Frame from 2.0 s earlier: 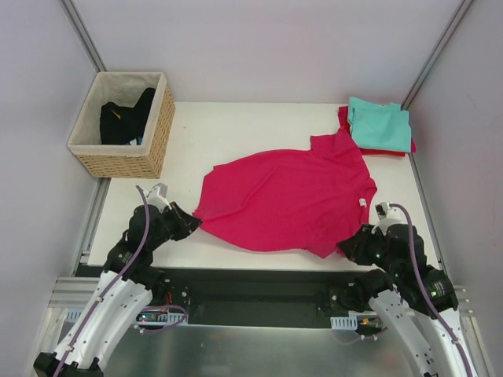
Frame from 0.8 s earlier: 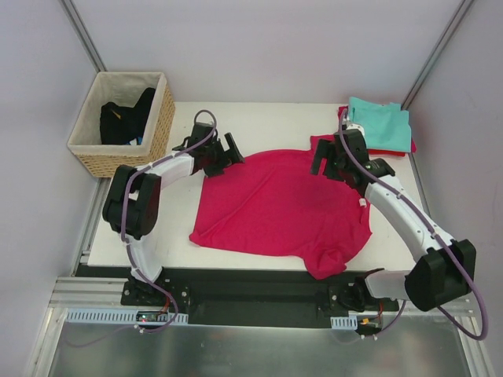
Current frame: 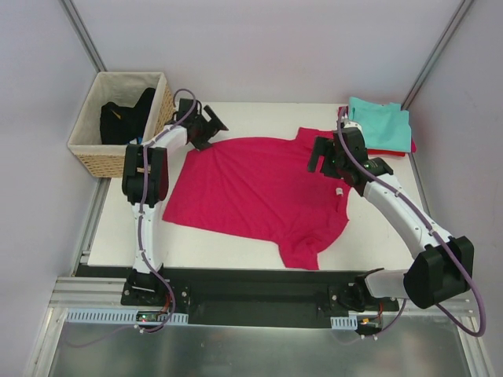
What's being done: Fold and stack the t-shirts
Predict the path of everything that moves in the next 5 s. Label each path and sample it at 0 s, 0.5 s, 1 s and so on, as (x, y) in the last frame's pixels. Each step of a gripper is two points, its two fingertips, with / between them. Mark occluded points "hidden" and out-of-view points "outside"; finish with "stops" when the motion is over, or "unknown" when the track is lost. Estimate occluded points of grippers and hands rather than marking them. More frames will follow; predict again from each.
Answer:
magenta t-shirt: (264, 191) (254, 185) (254, 185) (263, 196) (272, 207) (277, 214) stops
robot's left gripper: (211, 144)/(226, 128) (210, 149)/(226, 134) (210, 168)/(230, 154) (201, 175)/(222, 161) (203, 176)/(224, 162) (230, 151)/(249, 140) (222, 152)/(240, 140) (224, 152)/(241, 140) (228, 153)/(245, 141) (227, 150)/(244, 138) (228, 155)/(245, 142)
robot's right gripper: (310, 164)/(336, 170) (291, 169)/(315, 173) (257, 191)/(277, 194) (286, 236)/(310, 238) (309, 231)/(336, 235) (305, 173)/(330, 180) (295, 153)/(318, 159) (299, 157)/(321, 164) (295, 153)/(316, 161) stops

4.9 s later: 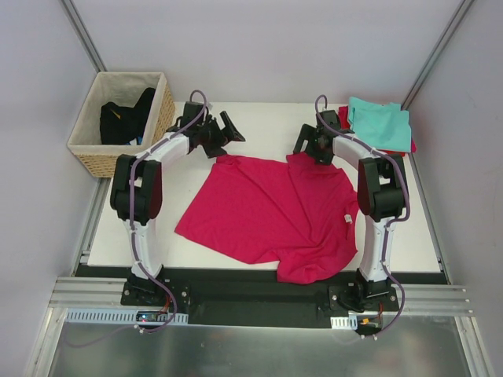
magenta t-shirt: (277, 214) (277, 214) (273, 212) (270, 210) (270, 209) (270, 209) (267, 204) (263, 194) (263, 189) stops
robot's left gripper: (228, 152)/(245, 139) (229, 154)/(244, 141) (219, 147)/(234, 133) (219, 147)/(234, 133) (219, 147)/(234, 133) (218, 147)/(232, 132) (210, 145)/(223, 129) (202, 136)/(213, 118) (207, 132)/(216, 114) (210, 125)/(223, 111) (204, 186)/(225, 173)
robot's right gripper: (295, 153)/(316, 161) (295, 147)/(316, 155) (299, 141)/(318, 151) (298, 130)/(319, 140) (296, 144)/(317, 154) (298, 147)/(318, 158) (300, 133)/(318, 145) (300, 120)/(316, 133) (302, 120)/(318, 132) (292, 138)/(313, 142) (294, 187)/(316, 192)

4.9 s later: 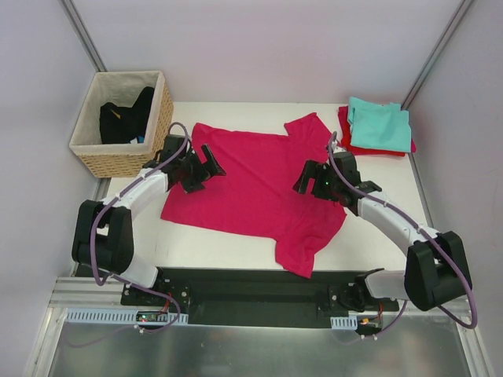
magenta t-shirt: (263, 189) (263, 189) (263, 186) (275, 193) (275, 193) (274, 194) (271, 196) stops
robot's left gripper: (205, 185)/(225, 173) (201, 188)/(222, 176) (199, 188)/(220, 176) (198, 188)/(220, 176) (205, 188)/(227, 177) (205, 196)/(227, 186) (191, 213)/(213, 200) (185, 215)/(207, 202) (171, 243)/(194, 227) (163, 251)/(184, 234) (163, 250)/(170, 243)
robot's right gripper: (294, 187)/(316, 192) (288, 191)/(310, 197) (292, 185)/(313, 192) (306, 197)/(329, 205) (294, 181)/(319, 185) (306, 189)/(332, 192) (312, 200)/(338, 202) (308, 215)/(333, 216) (309, 237)/(333, 237) stops

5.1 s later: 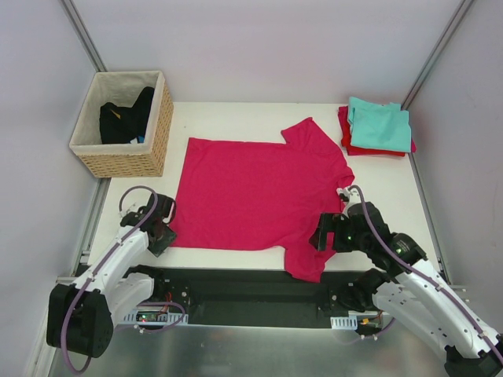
robot's left gripper: (162, 250)/(169, 243) (164, 247)/(175, 236) (168, 241)/(179, 230) (168, 245)/(178, 234) (165, 251)/(174, 240) (168, 241)/(168, 241) (169, 238)/(170, 238) (170, 237)/(170, 237) (170, 237)/(170, 237) (170, 237)/(171, 236) (174, 226)/(174, 225)
robot's right gripper: (310, 241)/(335, 240) (309, 243)/(333, 241) (308, 242)/(333, 240) (308, 243)/(332, 241) (309, 245)/(332, 243) (309, 244)/(332, 243) (307, 258)/(331, 258) (303, 277)/(327, 279) (303, 275)/(315, 276) (311, 273)/(311, 273) (311, 241)/(311, 241)

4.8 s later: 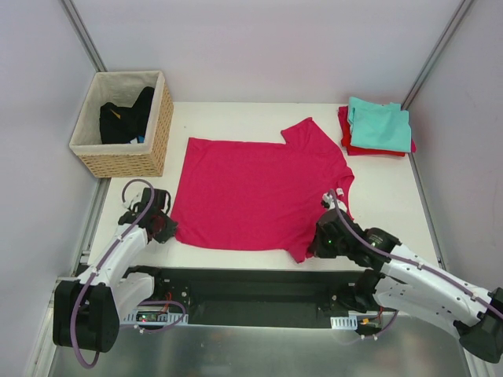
magenta t-shirt: (266, 194) (266, 187) (268, 183) (269, 180) (269, 179) (270, 177) (270, 176) stops
robot's left gripper: (173, 233)/(173, 233) (174, 215)/(174, 215) (175, 211)/(175, 211) (176, 205)/(176, 205) (176, 202)/(176, 202) (176, 198)/(176, 198) (178, 193)/(178, 192) (180, 189)/(181, 188) (181, 187)/(182, 187) (183, 180)/(183, 179) (187, 177)/(187, 177)
robot's right gripper: (310, 249)/(310, 249) (323, 230)/(323, 230) (338, 222)/(338, 222) (329, 216)/(329, 216) (328, 203)/(328, 203) (327, 200)/(327, 200) (331, 198)/(331, 198) (326, 199)/(326, 199) (325, 195)/(325, 195) (322, 179)/(322, 179) (311, 174)/(334, 183)

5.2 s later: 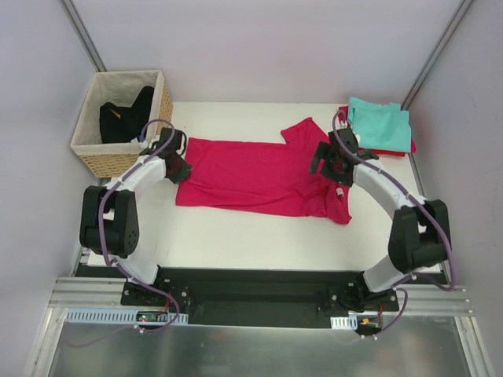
magenta t-shirt: (270, 173) (270, 173) (270, 173) (270, 173) (270, 173) (271, 174) (274, 178) (274, 179) (275, 179) (272, 182) (266, 189)
robot's left gripper: (186, 178)/(187, 177) (187, 195)/(209, 179) (194, 200)/(215, 185) (198, 185)/(219, 172) (201, 185)/(222, 172) (198, 195)/(219, 182) (184, 207)/(206, 193) (183, 204)/(204, 189) (196, 199)/(217, 186) (194, 209)/(213, 194) (188, 227)/(205, 209)
robot's right gripper: (313, 172)/(337, 180) (301, 200)/(327, 204) (302, 201)/(327, 205) (298, 202)/(324, 206) (299, 200)/(323, 205) (303, 207)/(328, 212) (312, 217)/(337, 224) (311, 219)/(336, 225) (314, 220)/(340, 224) stops

